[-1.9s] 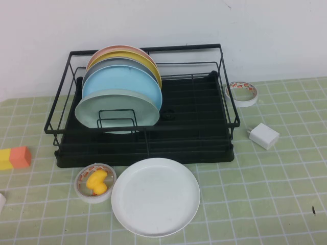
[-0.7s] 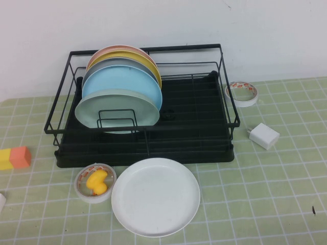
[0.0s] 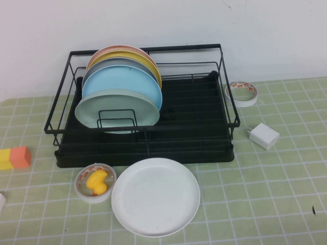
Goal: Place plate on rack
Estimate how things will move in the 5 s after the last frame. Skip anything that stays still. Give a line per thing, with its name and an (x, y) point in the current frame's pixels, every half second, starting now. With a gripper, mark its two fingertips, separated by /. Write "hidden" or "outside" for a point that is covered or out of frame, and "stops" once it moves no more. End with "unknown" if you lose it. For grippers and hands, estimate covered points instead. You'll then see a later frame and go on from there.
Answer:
white plate: (156, 197) (156, 197) (156, 197) (156, 197) (156, 197) (156, 197) (156, 197) (144, 198) (125, 200) (106, 201) (88, 202)
robot's left gripper: outside outside outside outside outside outside outside outside outside (12, 237)/(23, 224) (24, 238)/(38, 227)
robot's right gripper: outside outside outside outside outside (286, 185)/(286, 185) (208, 186)/(211, 186) (187, 186)/(196, 186) (188, 190)/(189, 190) (176, 167)/(176, 167) (127, 169)/(128, 169)

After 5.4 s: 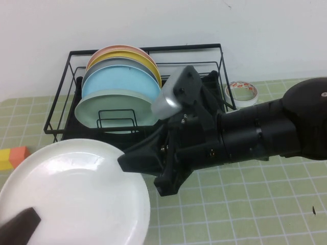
white plate: (74, 202) (56, 193) (46, 176) (69, 130) (89, 95) (100, 100) (108, 105) (114, 96) (118, 89) (116, 96) (115, 110)
robot's left gripper: (20, 222)/(25, 222) outside outside/(4, 174) (53, 87)/(57, 94) (77, 71)/(80, 77) (96, 74)/(98, 80) (104, 88)/(106, 94) (103, 68)/(105, 74) (105, 70)/(108, 76) (108, 74)/(111, 80) (106, 85)/(109, 91)
robot's right gripper: (122, 160)/(123, 159) (101, 128)/(108, 106) (219, 150)/(219, 149) (269, 174)/(269, 174) (292, 160)/(292, 160) (296, 158)/(296, 157) (298, 156)/(298, 156) (302, 153)/(302, 153) (304, 152)/(304, 152) (303, 149)/(303, 149) (303, 149)/(303, 149)

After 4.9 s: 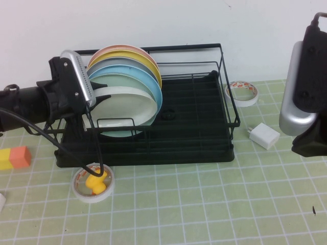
white plate: (115, 109) (112, 115) stops
robot's left gripper: (107, 85)/(109, 91) (99, 76)/(109, 97) (67, 16)/(72, 19) outside (20, 170)/(20, 170) (26, 212)/(27, 212) (24, 212)/(24, 212) outside outside outside outside
robot's right gripper: (303, 149)/(303, 149) (305, 152)/(305, 152) outside outside outside outside stops

